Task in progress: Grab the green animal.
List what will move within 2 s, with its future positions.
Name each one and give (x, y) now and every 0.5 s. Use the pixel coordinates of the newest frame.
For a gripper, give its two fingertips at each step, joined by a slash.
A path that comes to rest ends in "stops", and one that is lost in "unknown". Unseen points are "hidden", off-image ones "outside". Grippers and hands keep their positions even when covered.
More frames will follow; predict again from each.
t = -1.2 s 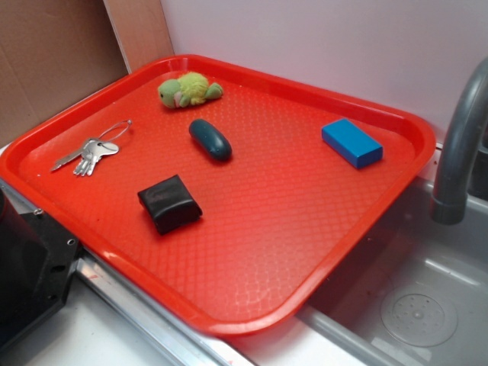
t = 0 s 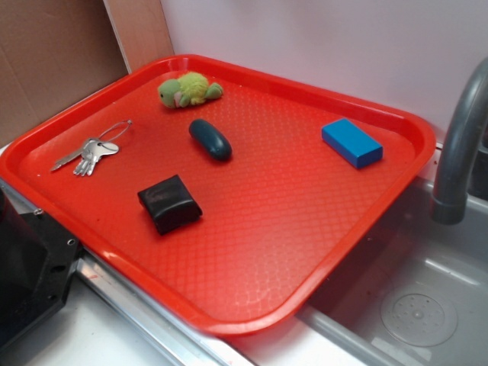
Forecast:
green plush turtle: (189, 90) (189, 90) (189, 90) (193, 90) (199, 91)
robot's right gripper: outside (157, 7)/(161, 27) (172, 49)/(179, 69) (193, 71)/(202, 88) (206, 85)/(215, 101)

